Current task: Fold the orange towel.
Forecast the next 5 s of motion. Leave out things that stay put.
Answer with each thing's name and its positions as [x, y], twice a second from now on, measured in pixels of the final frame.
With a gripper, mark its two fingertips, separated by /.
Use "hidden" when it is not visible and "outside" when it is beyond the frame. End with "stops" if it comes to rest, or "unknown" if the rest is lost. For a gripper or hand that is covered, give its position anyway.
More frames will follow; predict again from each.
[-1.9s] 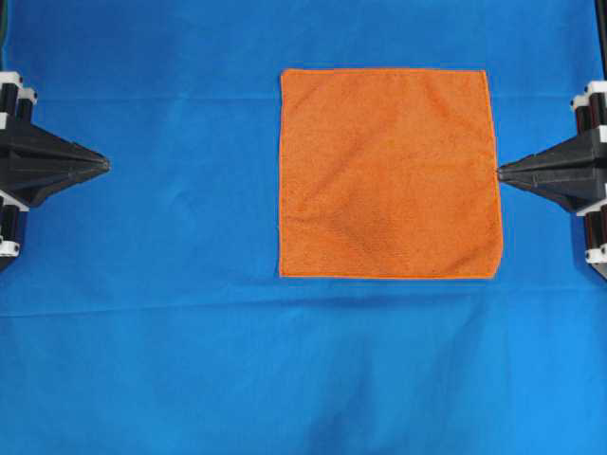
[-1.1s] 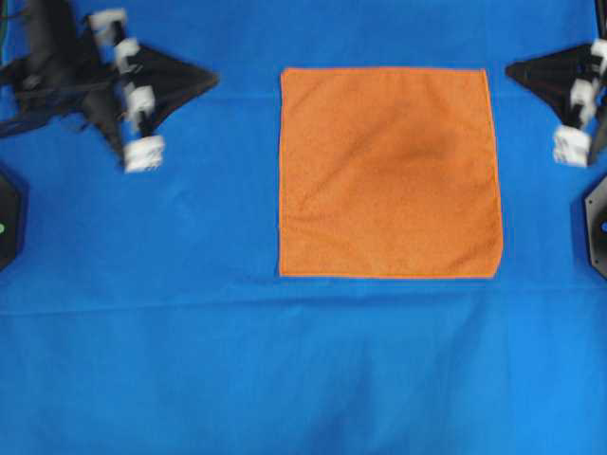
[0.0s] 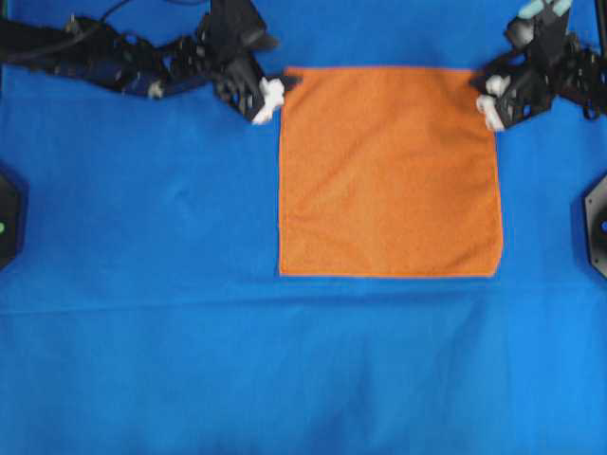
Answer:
orange towel: [389, 173] [389, 170] [392, 157] [393, 157] [393, 185] [391, 203] stops
robot's left gripper: [282, 40]/[307, 83] [299, 70]/[300, 73] [306, 53]/[307, 56] [304, 52]/[306, 55] [300, 121]/[301, 124] [291, 216]/[291, 220] [298, 225]/[298, 229] [296, 194]/[293, 250] [296, 134]/[299, 188] [299, 122]/[306, 169] [301, 132]/[306, 160]
robot's right gripper: [464, 86]/[496, 57] [476, 78]/[488, 68] [487, 65]/[499, 55] [501, 58]/[514, 47] [499, 128]/[509, 116] [502, 211]/[509, 197] [489, 229]/[496, 216] [477, 239]/[496, 196] [487, 185]/[512, 139] [479, 184]/[504, 142] [479, 174]/[495, 148]

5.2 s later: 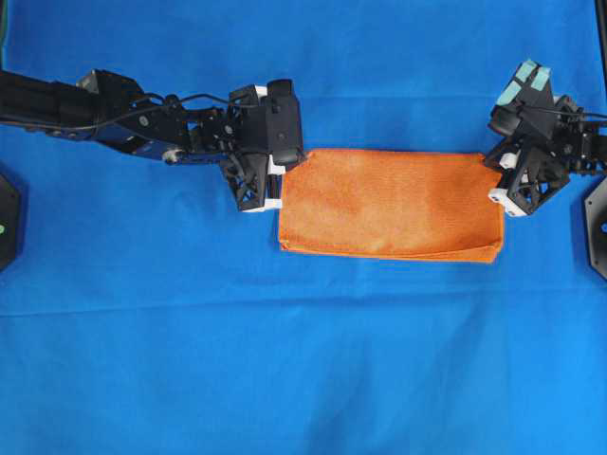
orange towel: [391, 204] [388, 202] [393, 164] [401, 156] [421, 150] [417, 132] [447, 135] [466, 143] [400, 153] [365, 157] [356, 160]
robot's left gripper: [306, 156]/[306, 160] [299, 155]/[299, 159] [297, 122]/[297, 127] [303, 129]/[303, 134] [376, 197]/[376, 202] [426, 212]/[425, 217] [470, 214]/[469, 219] [504, 225]/[503, 230] [390, 245]/[389, 250] [358, 242]/[357, 253] [363, 209]/[359, 262]
robot's right gripper: [482, 168]/[490, 154] [481, 162]/[490, 148] [506, 131]/[515, 114] [504, 132]/[514, 115] [477, 48]/[489, 33] [403, 8]/outside [429, 11]/outside [449, 22]/[461, 5] [348, 49]/[354, 31] [331, 55]/[337, 37] [320, 77]/[337, 23]

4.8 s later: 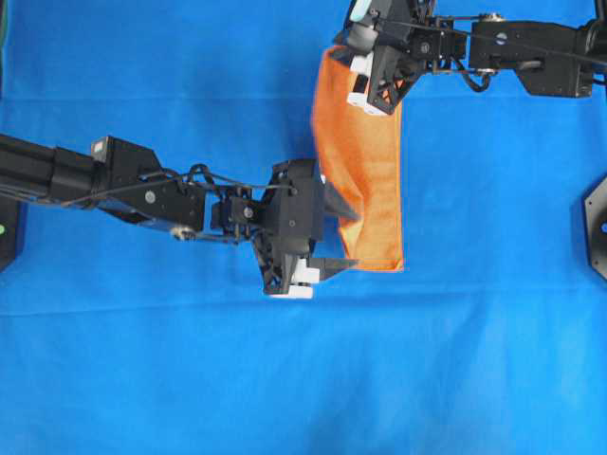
orange towel: [361, 158] [346, 164] [346, 164] [346, 164] [346, 164] [346, 164] [347, 163] [347, 161] [347, 158] [349, 144] [348, 132]
robot's left gripper: [360, 217]/[356, 266] [343, 191]/[336, 247] [273, 126]/[274, 184] [216, 103]/[223, 160] [220, 103]/[227, 160] [278, 47]/[295, 95] [301, 38]/[320, 77] [308, 48]/[315, 62] [315, 59]/[317, 64] [312, 31]/[314, 36] [308, 21]/[310, 26]
robot's right gripper: [324, 67]/[337, 27] [334, 72]/[351, 18] [399, 97]/[419, 40] [447, 147]/[462, 92] [446, 147]/[461, 92] [421, 86]/[447, 43] [382, 89]/[407, 51] [390, 79]/[400, 64] [391, 79]/[400, 67] [392, 60]/[402, 47] [392, 44]/[402, 30]

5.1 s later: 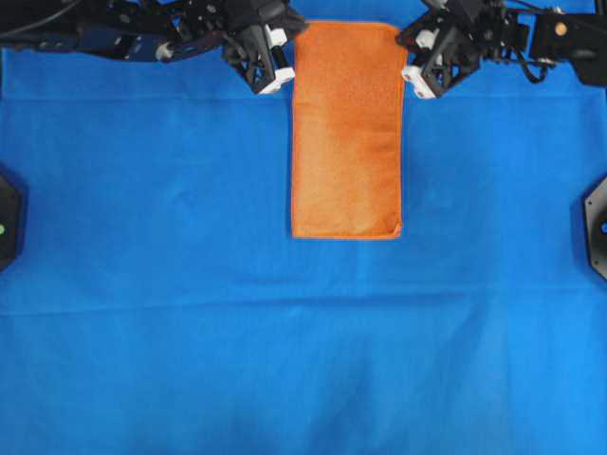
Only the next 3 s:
orange towel: [348, 130] [348, 166] [348, 181] stops
robot's left gripper: [309, 22]/[310, 27] [300, 106]/[300, 111] [301, 179]/[301, 184] [303, 198]/[303, 203] [303, 188]/[302, 217] [283, 161]/[280, 211] [207, 130]/[206, 187]
robot's right gripper: [394, 44]/[403, 31] [403, 112]/[410, 95] [401, 174]/[407, 157] [398, 192]/[403, 176] [388, 221]/[401, 175] [399, 200]/[413, 146] [483, 162]/[501, 103]

